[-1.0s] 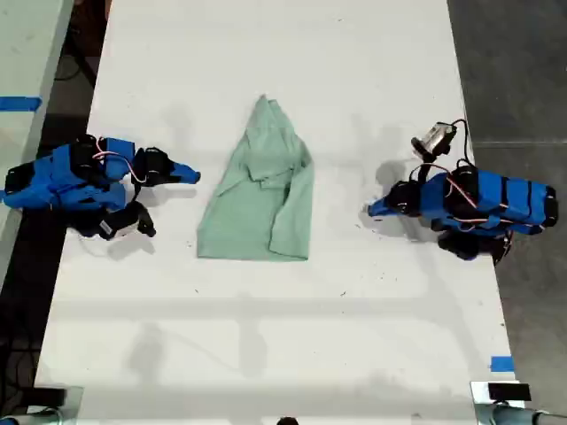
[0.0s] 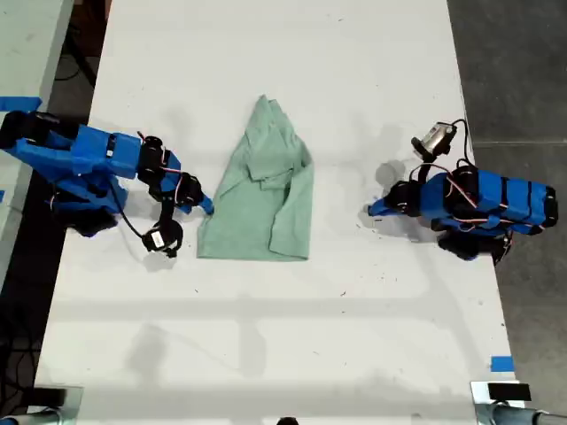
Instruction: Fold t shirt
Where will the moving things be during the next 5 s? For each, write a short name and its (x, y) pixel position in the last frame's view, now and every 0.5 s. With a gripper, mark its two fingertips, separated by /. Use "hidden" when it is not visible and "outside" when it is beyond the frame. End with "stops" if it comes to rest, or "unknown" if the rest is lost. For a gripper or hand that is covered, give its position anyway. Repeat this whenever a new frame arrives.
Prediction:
robot's left gripper: (203, 210)/(215, 210) (210, 218)/(221, 218) (226, 207)/(226, 207) (282, 207)/(292, 209) (228, 156)/(228, 156) (202, 184)/(202, 184) stops

